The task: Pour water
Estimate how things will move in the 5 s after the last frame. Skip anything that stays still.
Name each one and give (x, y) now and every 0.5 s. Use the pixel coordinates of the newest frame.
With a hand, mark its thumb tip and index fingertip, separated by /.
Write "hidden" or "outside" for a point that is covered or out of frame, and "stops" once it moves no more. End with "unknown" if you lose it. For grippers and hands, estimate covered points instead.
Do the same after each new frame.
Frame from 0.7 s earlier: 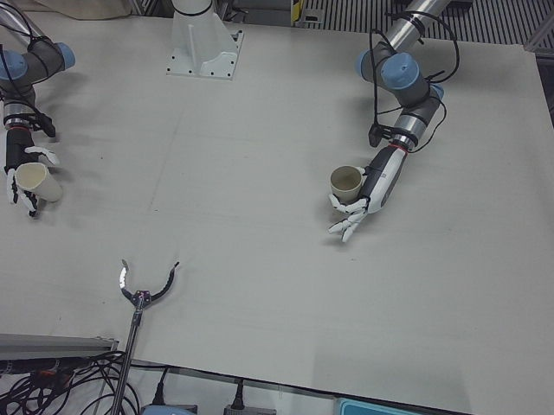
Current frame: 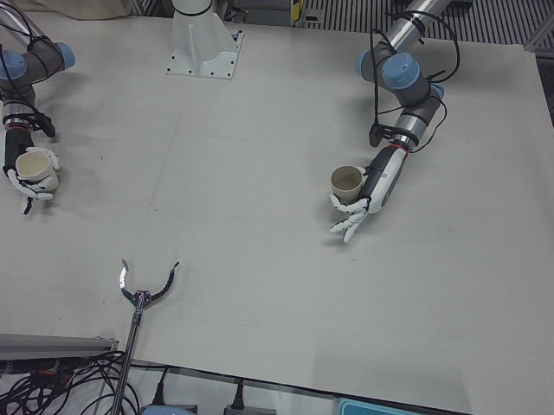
white paper cup: (37, 170) hidden hidden hidden (2, 105) (25, 88) (51, 69) hidden hidden hidden hidden
tan cup: (346, 186) (332, 179) (273, 162) (203, 141) (132, 120) (115, 111) (104, 103) (128, 122) (152, 142) (182, 163) (265, 192)
left robot hand: (58, 169)/(42, 189) (17, 159)/(7, 176) (11, 146)/(1, 162) (14, 133)/(2, 148) (17, 121)/(3, 134) (31, 93)/(29, 116) (47, 65)/(58, 96) outside outside outside outside
right robot hand: (356, 169)/(331, 195) (341, 164)/(316, 189) (282, 148)/(256, 172) (211, 129)/(185, 152) (140, 111)/(113, 132) (123, 102)/(97, 122) (112, 94)/(86, 114) (136, 112)/(110, 133) (161, 130)/(135, 153) (191, 149)/(166, 173) (274, 176)/(249, 200)

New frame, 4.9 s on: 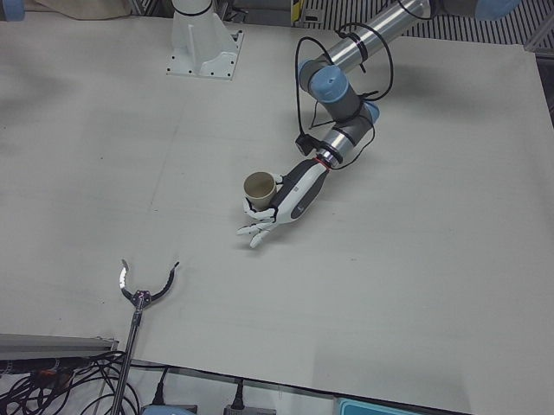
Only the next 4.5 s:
white paper cup: hidden hidden hidden (3, 174) (6, 179) (12, 187) (18, 195) (16, 199) (10, 201) (4, 202)
tan cup: (261, 191) (294, 195) (326, 199) (330, 198) (335, 198) (342, 200) (348, 201) (354, 206) (359, 211) (364, 216)
right robot hand: (270, 176)/(245, 200) (303, 179)/(278, 205) (334, 181)/(308, 209) (339, 180)/(313, 208) (345, 181)/(318, 209) (351, 182)/(324, 210) (358, 184)/(331, 212) (357, 181)/(339, 226) (354, 177)/(349, 243) (351, 173)/(357, 259)

